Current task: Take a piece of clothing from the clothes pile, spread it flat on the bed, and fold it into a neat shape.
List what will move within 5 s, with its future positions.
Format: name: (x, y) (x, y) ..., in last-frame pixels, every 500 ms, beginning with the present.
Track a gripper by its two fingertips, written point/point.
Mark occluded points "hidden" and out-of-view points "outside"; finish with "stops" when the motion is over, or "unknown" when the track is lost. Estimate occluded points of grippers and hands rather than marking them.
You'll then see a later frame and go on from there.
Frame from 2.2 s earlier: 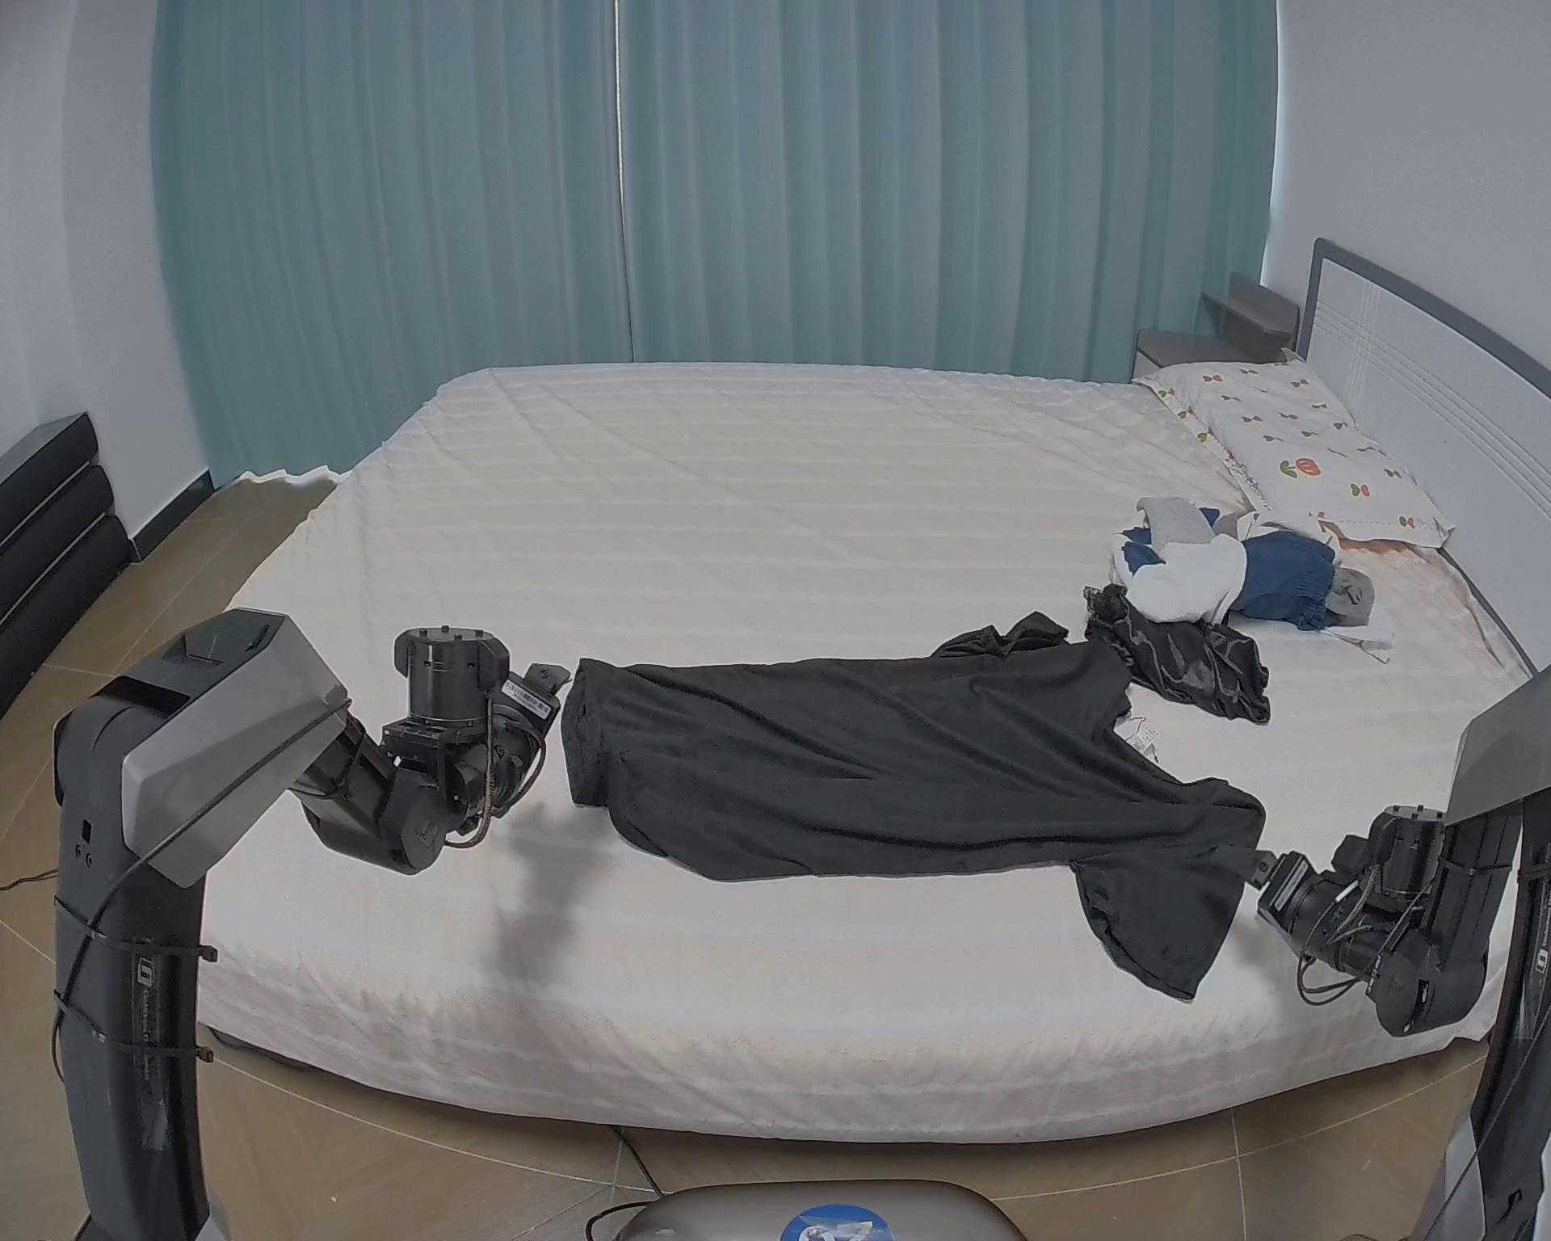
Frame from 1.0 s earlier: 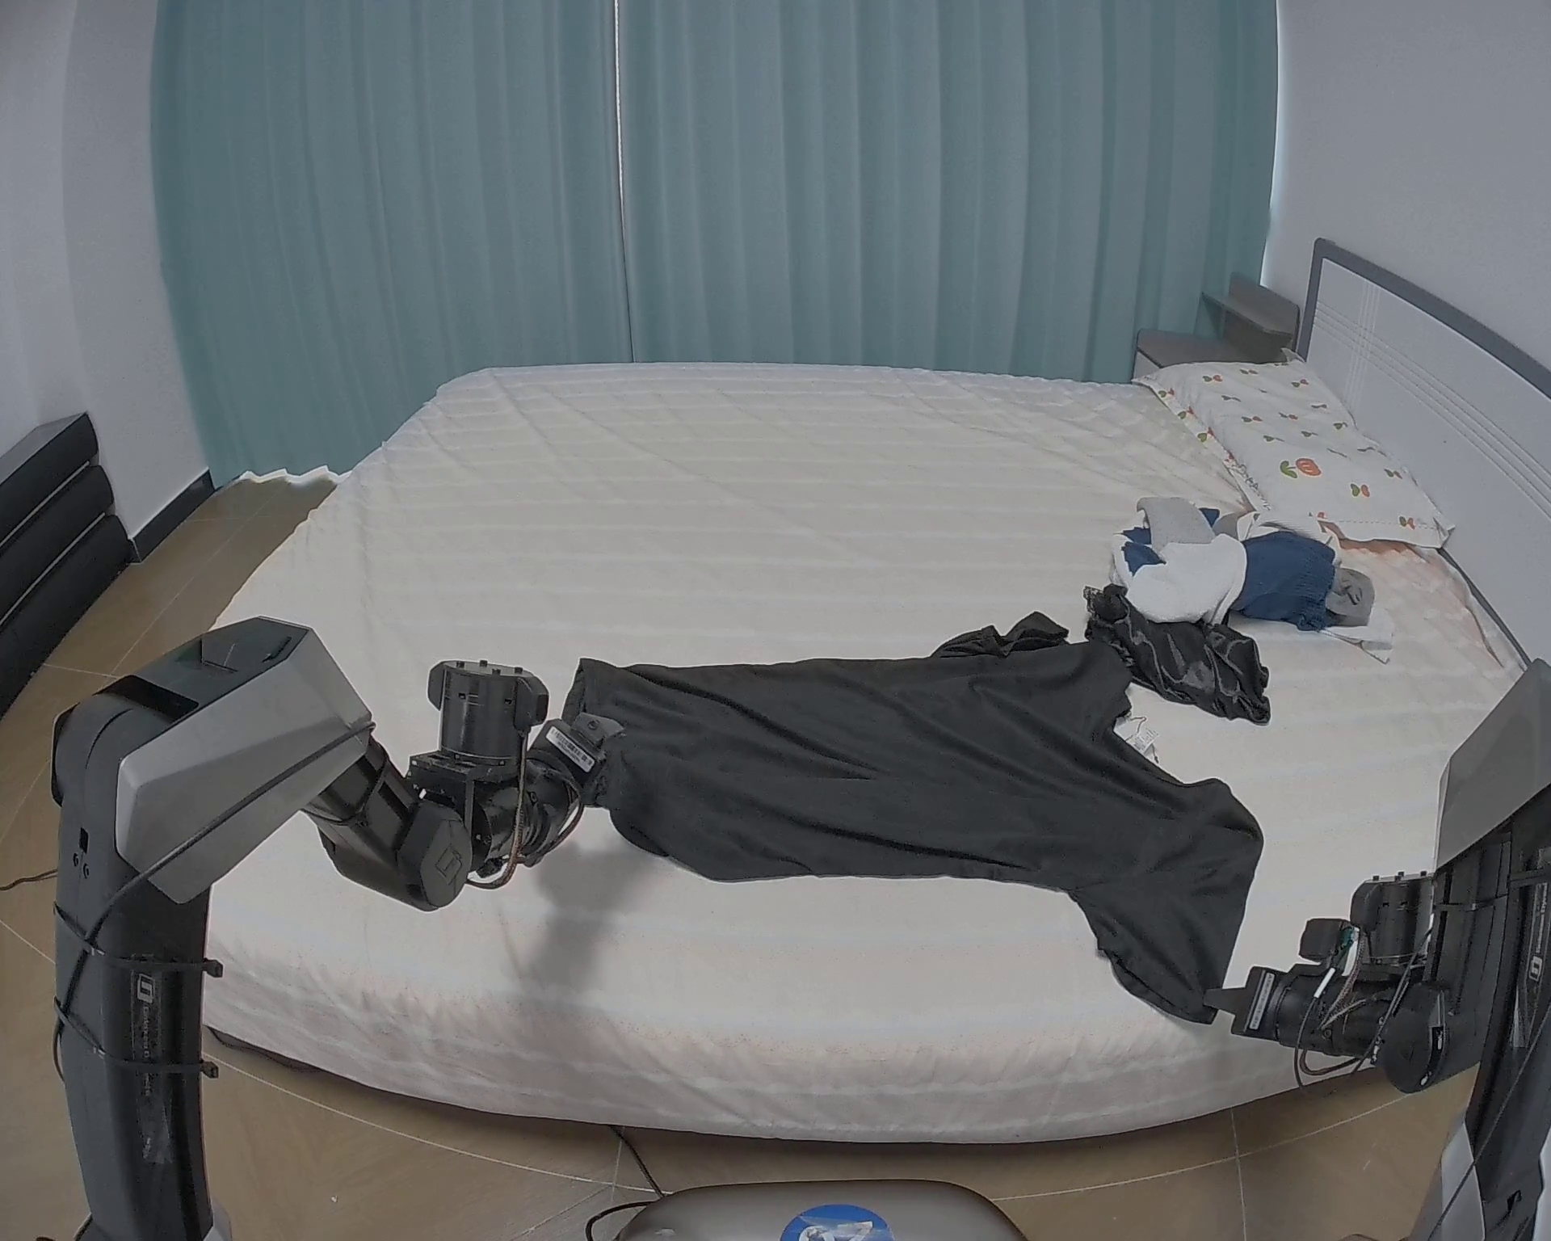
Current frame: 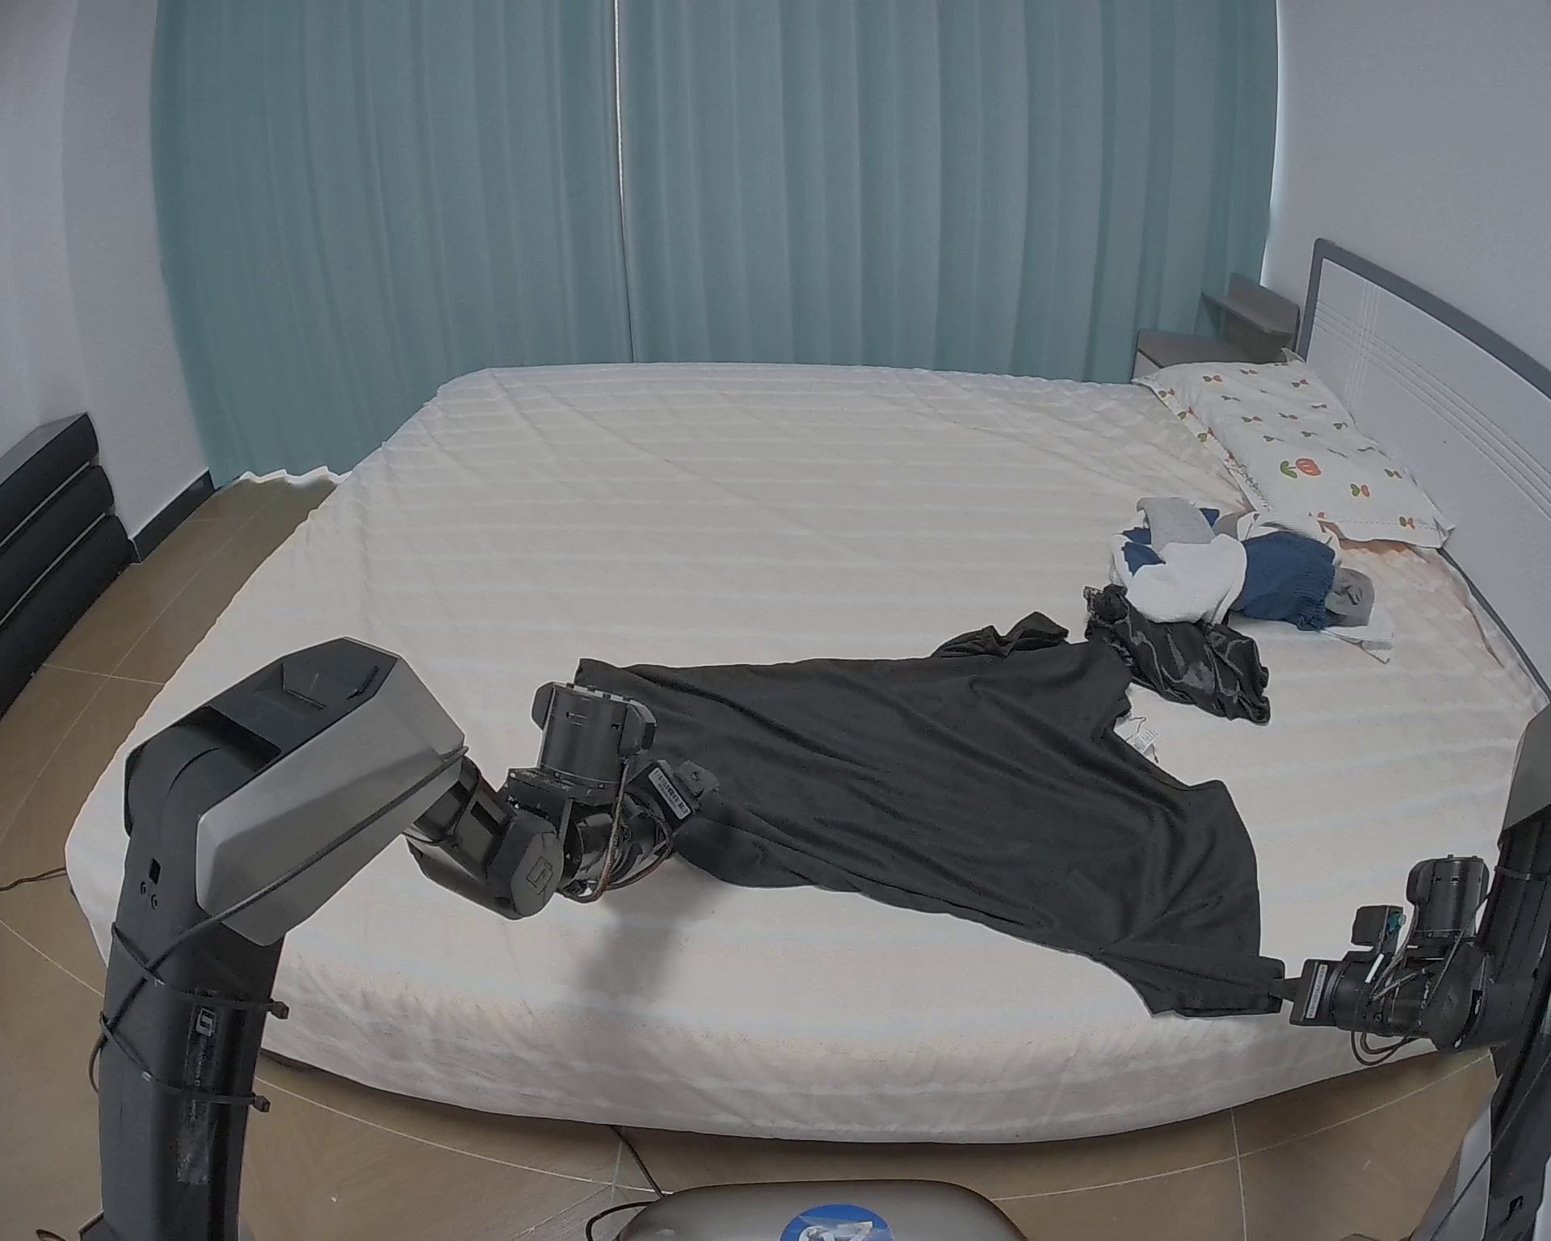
black T-shirt: (945, 793) (939, 793) (919, 797) (902, 813) (890, 843) (885, 856) (885, 863) (885, 882) (891, 894) (902, 902) (906, 919)
robot's left gripper: (633, 847)/(712, 783) (655, 823)/(660, 820) (563, 826)/(568, 822) (496, 886)/(503, 885) (472, 963)/(479, 962) (432, 993)/(549, 993) (468, 931)/(578, 895) (509, 889)/(601, 821) (508, 884)/(597, 814) (505, 885)/(592, 813) (529, 850)/(602, 766)
robot's right gripper: (1278, 979)/(1281, 979) (1275, 958)/(1278, 958) (1267, 953)/(1270, 954) (1268, 972)/(1271, 972) (1249, 1029)/(1252, 1028) (1219, 1044)/(1269, 1033) (1226, 962)/(1278, 976) (1213, 871)/(1254, 922) (1195, 875)/(1238, 925) stops

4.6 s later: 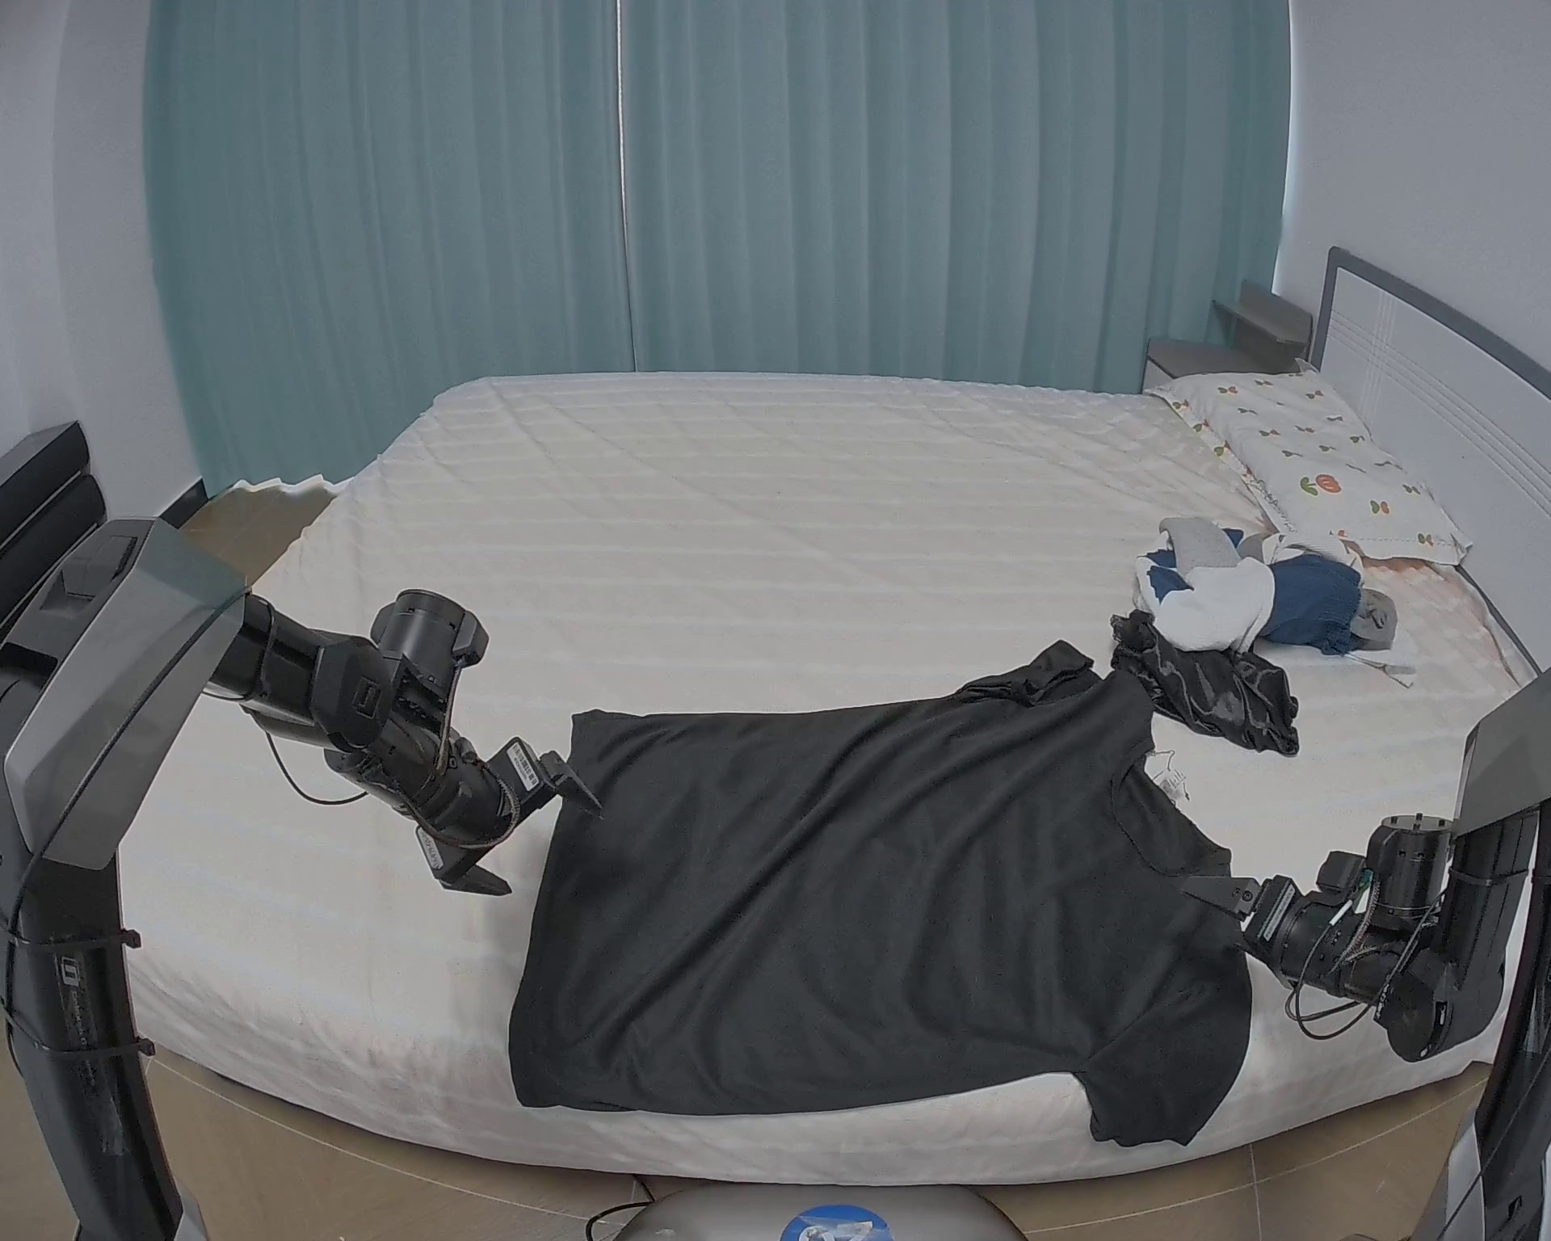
black T-shirt: (904, 904) (906, 924) (906, 948) (906, 948) (906, 948) (902, 944) (892, 935) stops
robot's left gripper: (508, 883)/(594, 810) (532, 843)/(603, 758) (544, 773)/(609, 692) (544, 757)/(602, 684) (565, 772)/(624, 703) (579, 742)/(583, 739) (542, 709)/(546, 705) (528, 702)/(538, 691) (500, 737)/(548, 664) (517, 777)/(557, 691) (519, 786)/(562, 695)
robot's right gripper: (1193, 877)/(1236, 927) (1186, 882)/(1232, 931) (1182, 883)/(1225, 937) (1181, 870)/(1217, 931) (1179, 869)/(1215, 931) (1182, 859)/(1217, 923) (1183, 858)/(1218, 922) (1187, 856)/(1222, 920) (1196, 845)/(1233, 910) (1237, 788)/(1272, 854) (1221, 780)/(1259, 844)

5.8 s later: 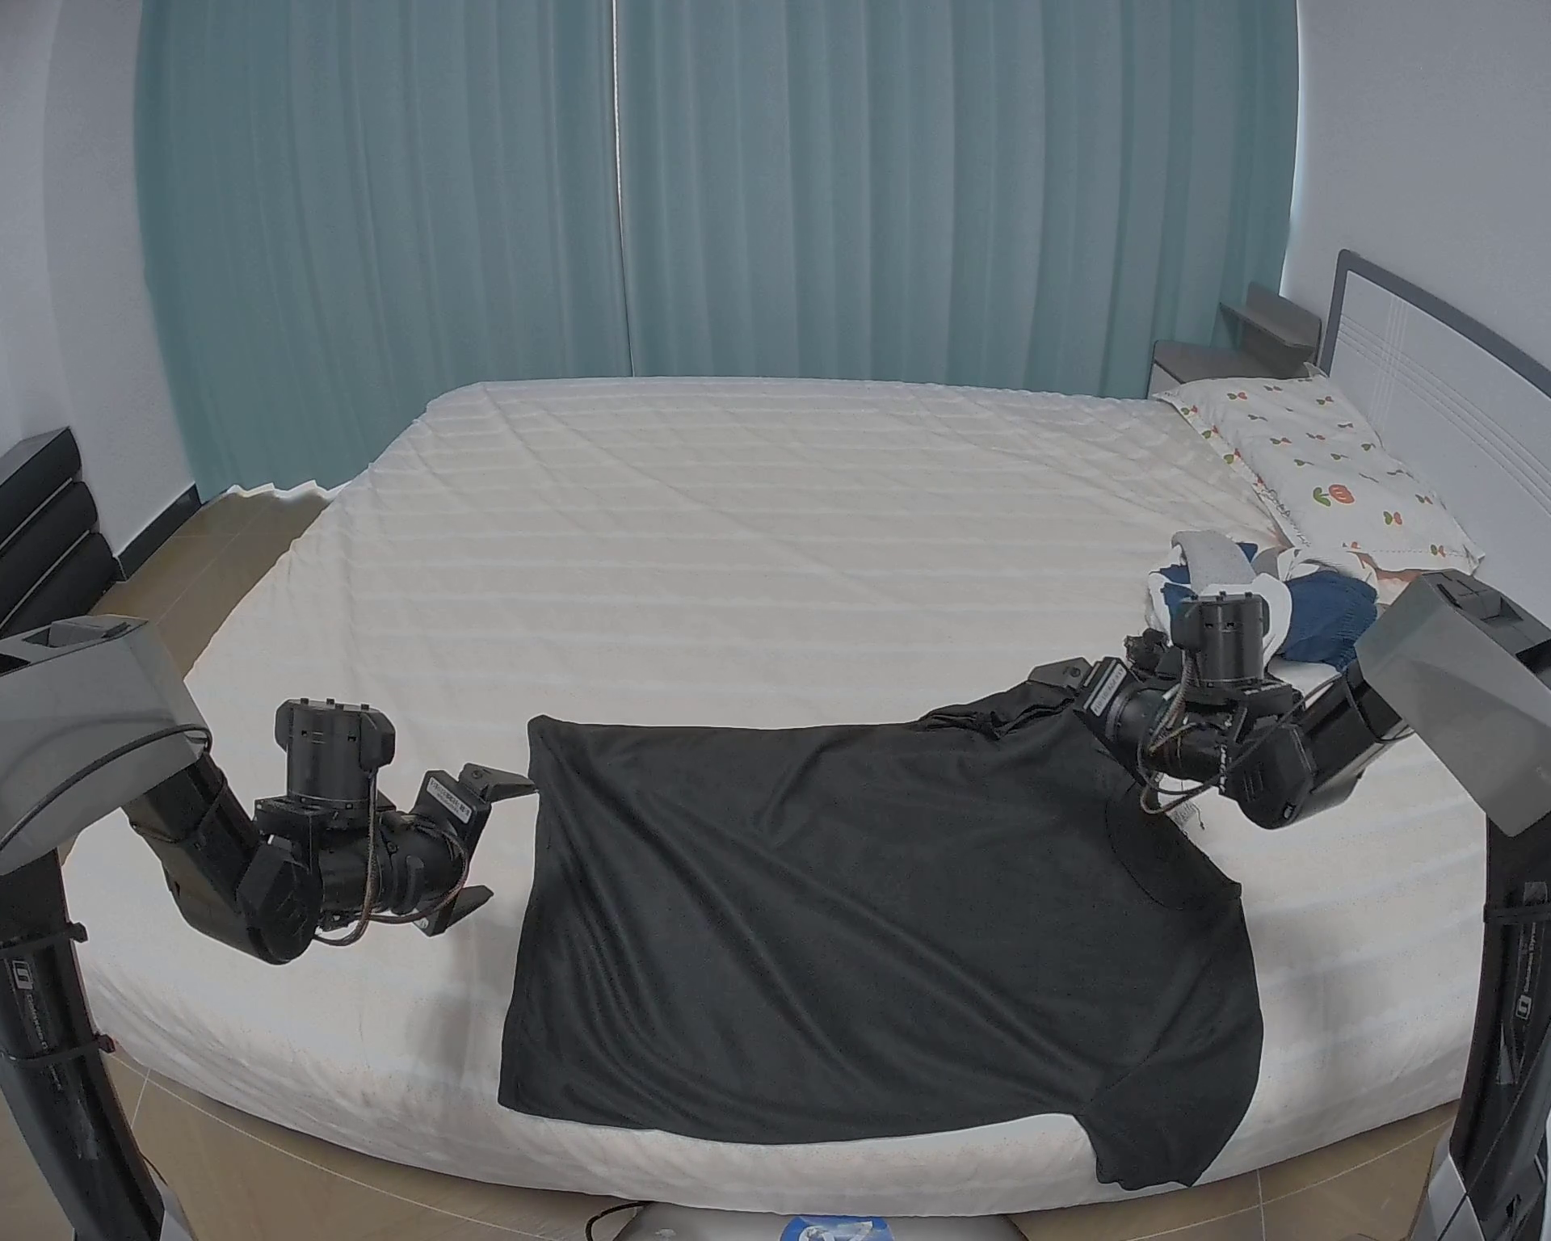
robot's right gripper: (1039, 670)/(1099, 735) (992, 674)/(1055, 735) (958, 669)/(1019, 726) (956, 688)/(1018, 744) (967, 702)/(1031, 758) (957, 698)/(1022, 753) (942, 685)/(1001, 743) (930, 582)/(975, 639) (954, 613)/(1014, 662) (1000, 631)/(1063, 681) (1038, 689)/(1105, 740)

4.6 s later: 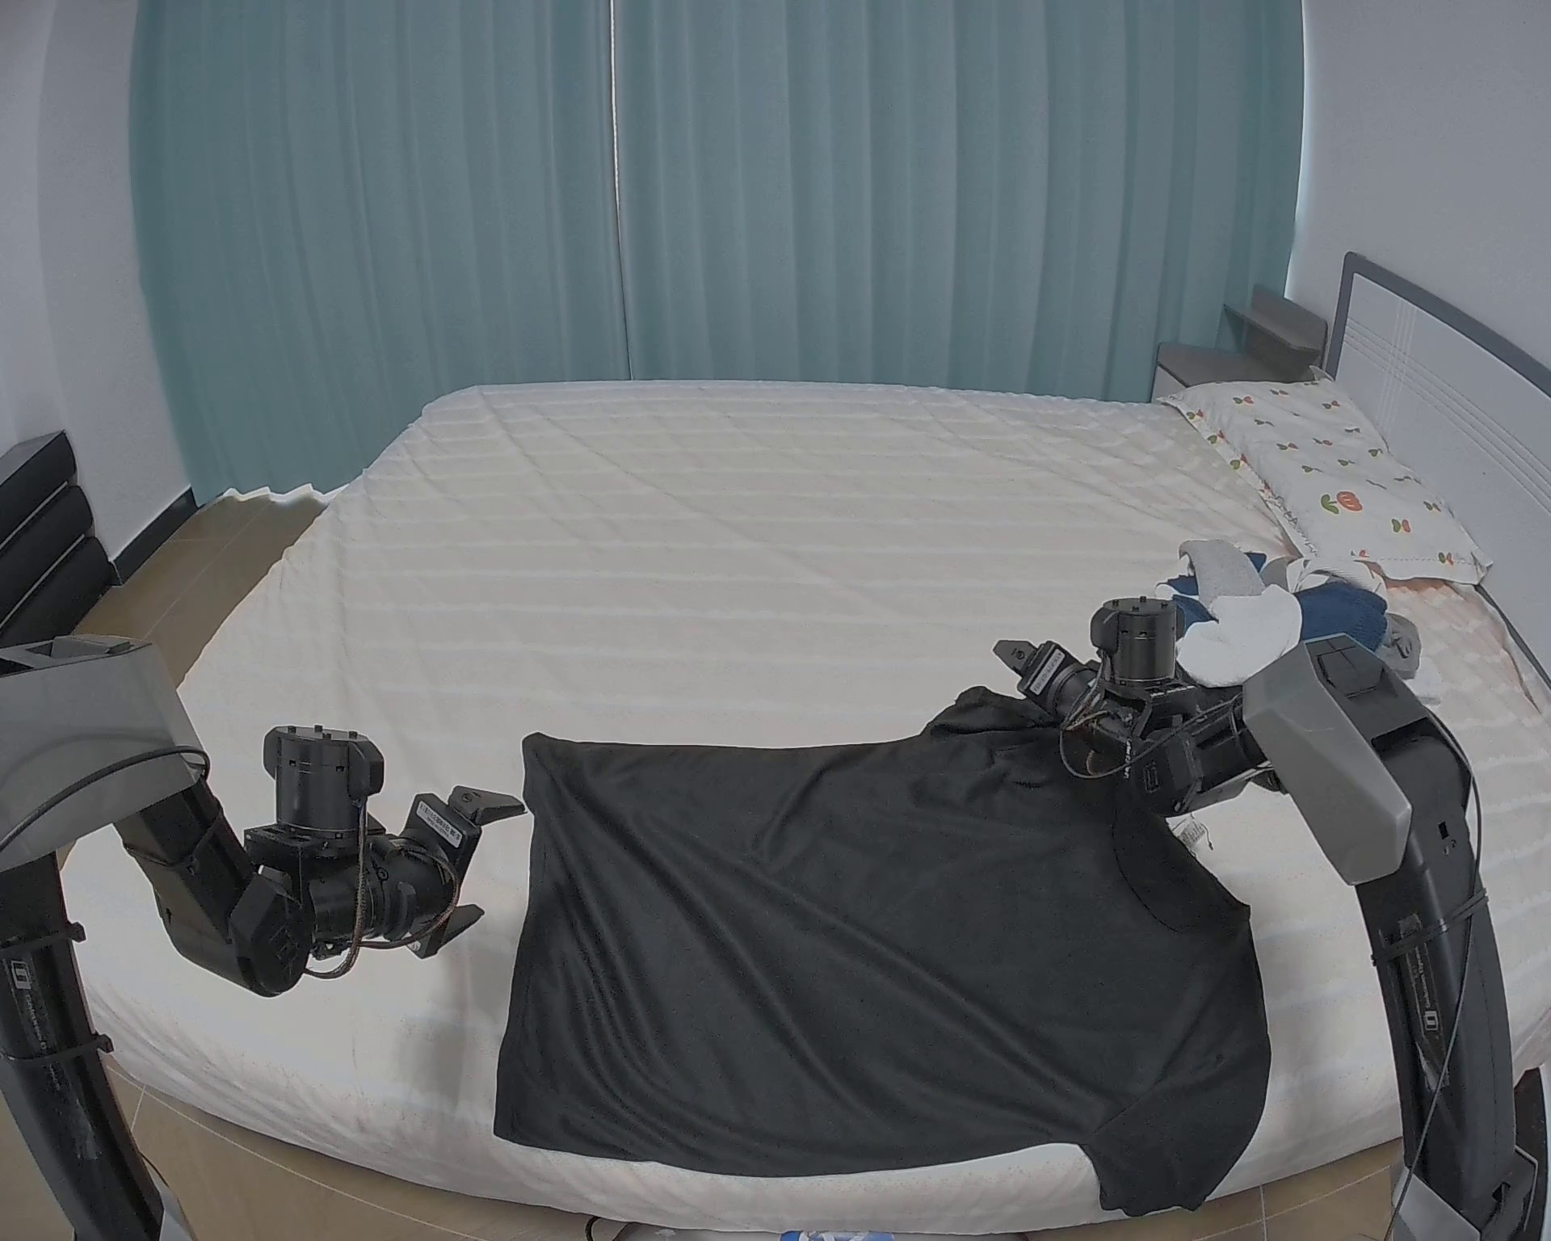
robot's right gripper: (1007, 639)/(1071, 691) (1049, 707)/(1117, 758) (1136, 814)/(1202, 859) (1185, 834)/(1243, 876) (1179, 840)/(1208, 862) (1224, 841)/(1227, 843) (1209, 816)/(1252, 854) (1182, 794)/(1234, 836) (1159, 738)/(1212, 779) (1121, 725)/(1181, 754) (1113, 714)/(1124, 718)

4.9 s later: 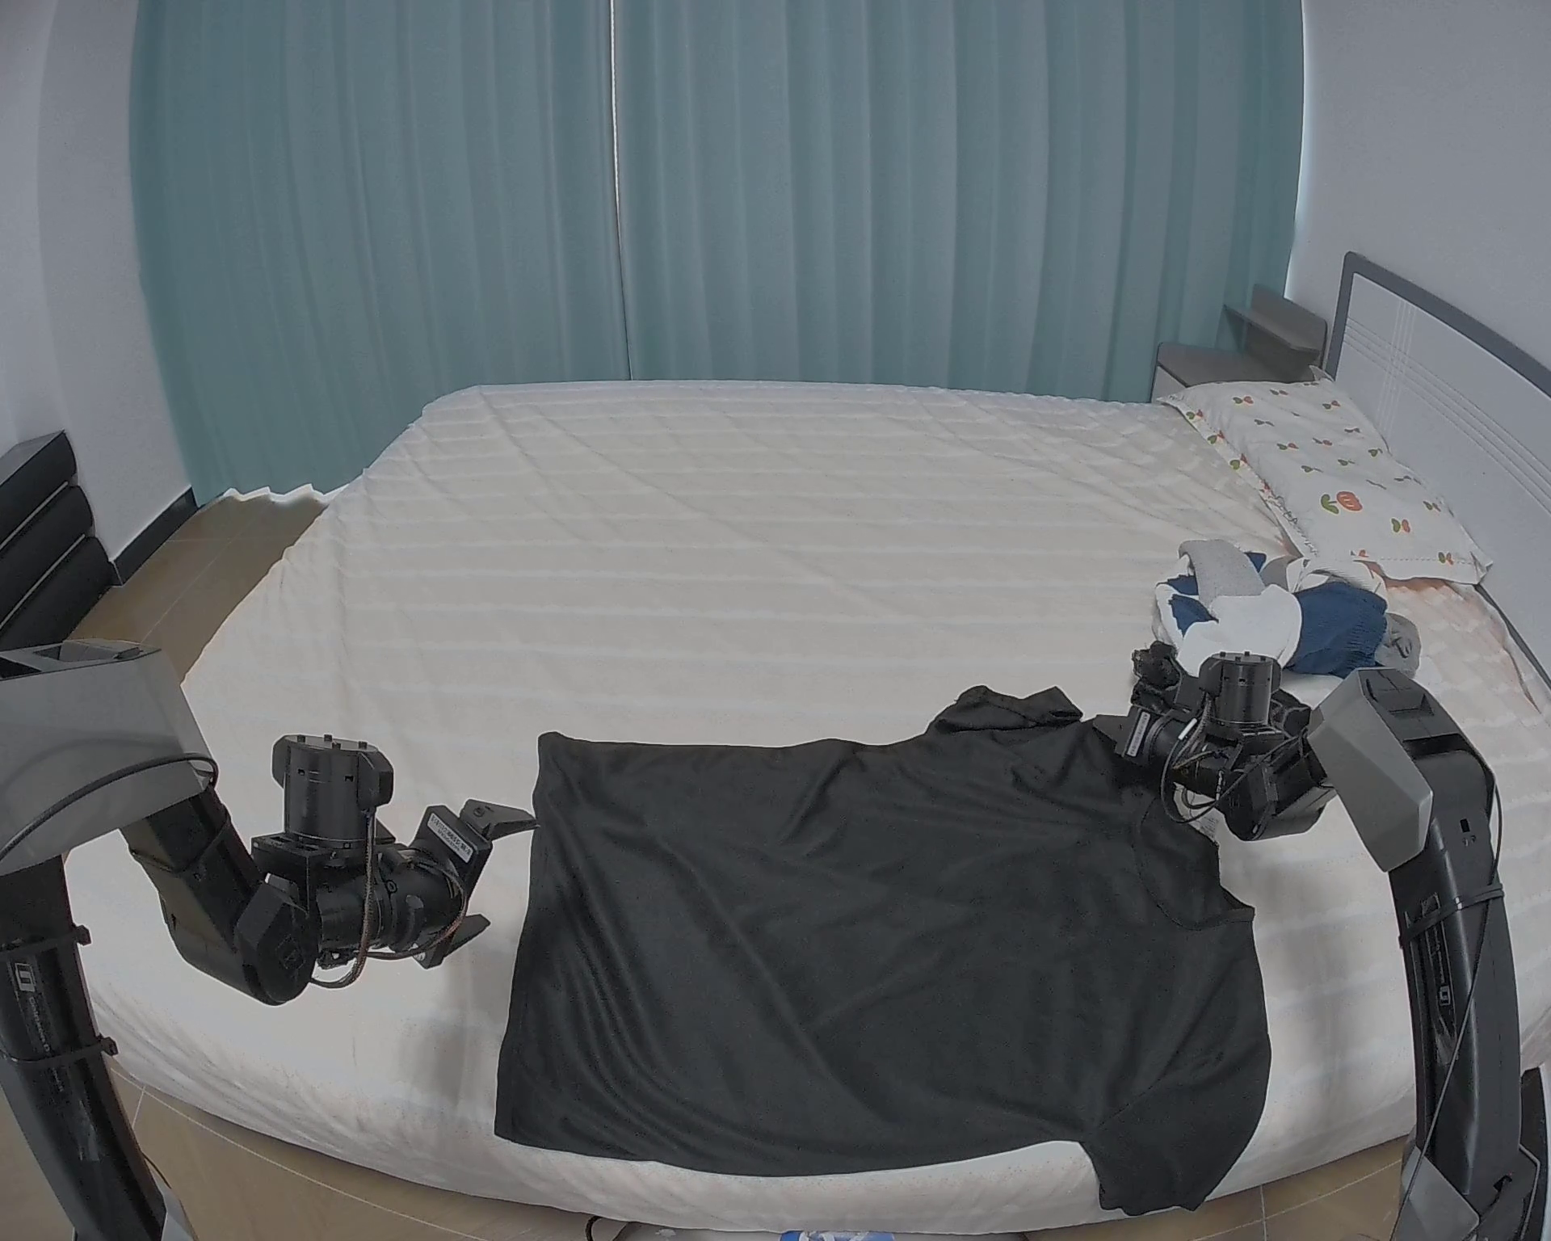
black T-shirt: (889, 948) (893, 944) (898, 939) (904, 933) (906, 923) (902, 875) (896, 837) (869, 833) (849, 842) stops
robot's left gripper: (488, 916)/(533, 821) (489, 917)/(534, 822) (489, 917)/(534, 822) (489, 917)/(534, 822) (489, 918)/(535, 823) (490, 921)/(536, 826) (502, 931)/(551, 837) (527, 942)/(580, 849) (475, 989)/(554, 927) (431, 1025)/(524, 986) (457, 1012)/(554, 985)
robot's right gripper: (1104, 712)/(1137, 725) (1135, 697)/(1139, 699) (1153, 687)/(1157, 689) (1150, 680)/(1179, 698) (1137, 704)/(1196, 740) (1188, 753)/(1244, 797) (1235, 820)/(1272, 889) (1236, 861)/(1270, 931) (1230, 878)/(1266, 947) stops

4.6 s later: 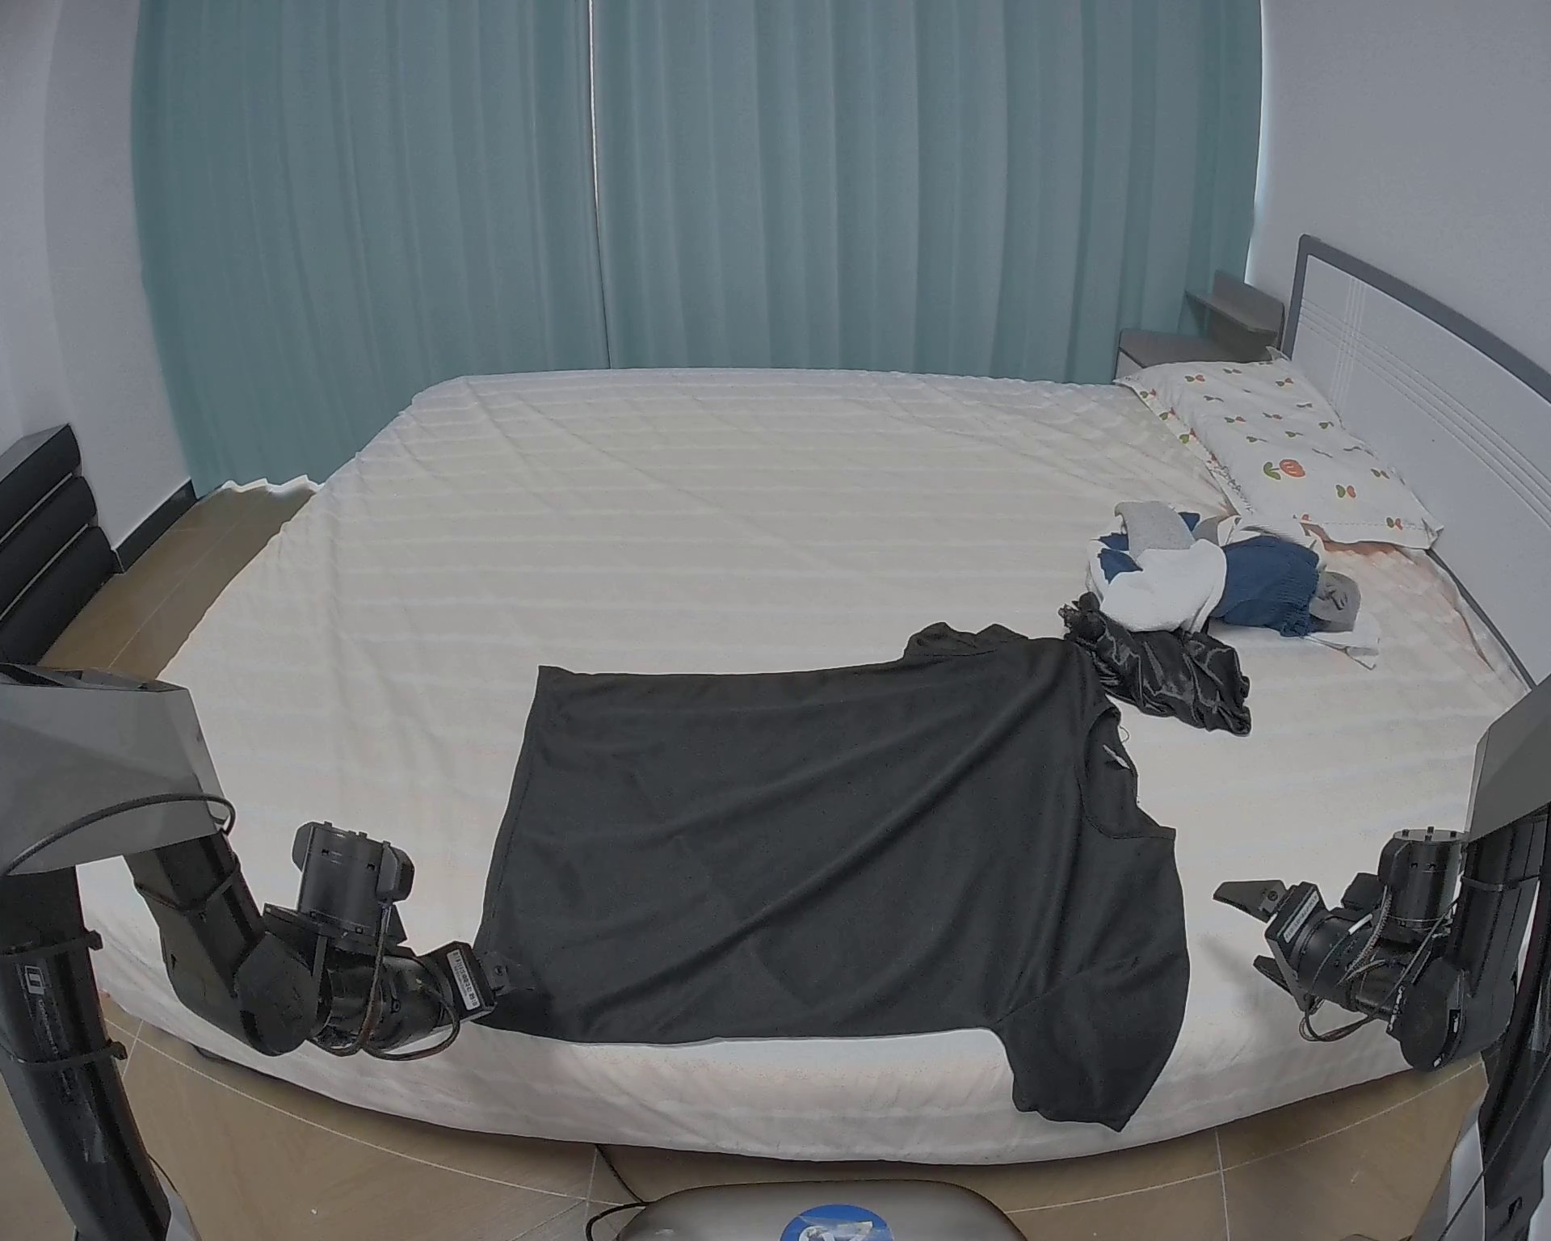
robot's left gripper: (436, 1017)/(529, 979) (462, 1010)/(558, 983) (505, 994)/(511, 992) (492, 982)/(497, 980) stops
robot's right gripper: (1225, 884)/(1262, 952) (1225, 884)/(1261, 952) (1223, 889)/(1261, 957) (1186, 955)/(1240, 999) (1139, 912)/(1197, 951) (1165, 874)/(1168, 876) (1148, 840)/(1193, 873) (1149, 929)/(1203, 959) (1121, 954)/(1177, 979) (1146, 976)/(1157, 980) (1191, 1012)/(1194, 1013)

